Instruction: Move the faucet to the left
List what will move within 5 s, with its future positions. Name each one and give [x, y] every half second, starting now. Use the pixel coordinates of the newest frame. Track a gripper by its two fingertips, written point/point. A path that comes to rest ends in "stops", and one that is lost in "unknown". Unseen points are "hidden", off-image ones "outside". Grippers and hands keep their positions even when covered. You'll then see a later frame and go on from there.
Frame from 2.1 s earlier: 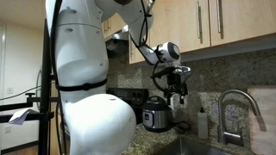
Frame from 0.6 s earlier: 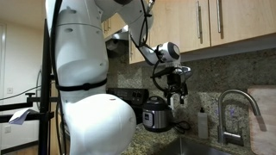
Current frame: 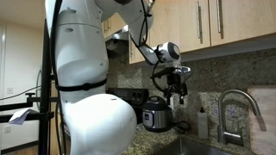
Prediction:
gripper: [182, 104]/[170, 105] [175, 116]/[164, 113] [176, 119]/[166, 115] [194, 125]/[182, 119] [243, 140]/[217, 128] outside/[254, 124] outside/[270, 131] outside/[274, 134] outside/[273, 134] outside/[267, 128] outside/[256, 123]

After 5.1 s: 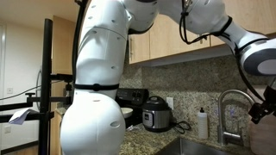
curved metal faucet: [236, 115] [236, 115] [236, 115] [236, 115] [236, 115] [236, 115] [235, 115] [233, 115] [231, 115] [229, 115] [227, 115]
gripper: outside/[255, 122] [268, 112]/[252, 118] [264, 107]/[249, 113] [265, 105]/[250, 112] [264, 107]/[251, 113] [259, 108]/[250, 117] [257, 109]/[249, 118] [248, 109]/[241, 118] [242, 114]/[234, 122] [238, 117]/[229, 124] [235, 109]/[225, 117]

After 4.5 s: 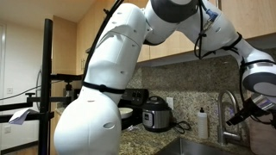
curved metal faucet: [229, 115] [227, 115] [226, 115] [225, 115] [224, 115] [223, 115] [221, 115] [219, 115] [216, 115] stops
gripper: [238, 116]/[228, 124] [234, 108]/[225, 116] [229, 105]/[220, 114] [222, 105]/[211, 113] [215, 106]/[204, 112] [213, 106]/[201, 112] [211, 106]/[198, 111] [210, 106]/[198, 111] [193, 104]/[183, 109] stops

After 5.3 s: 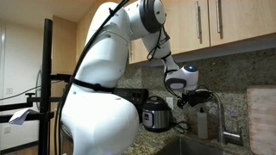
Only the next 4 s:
gripper: [191, 103]/[182, 108] [191, 102]/[183, 108] [191, 102]/[183, 108] [188, 104]/[179, 109] [189, 108]/[177, 113] [205, 131]/[187, 133] [213, 135]/[190, 133] [199, 117]/[177, 108] [195, 90]/[172, 81]

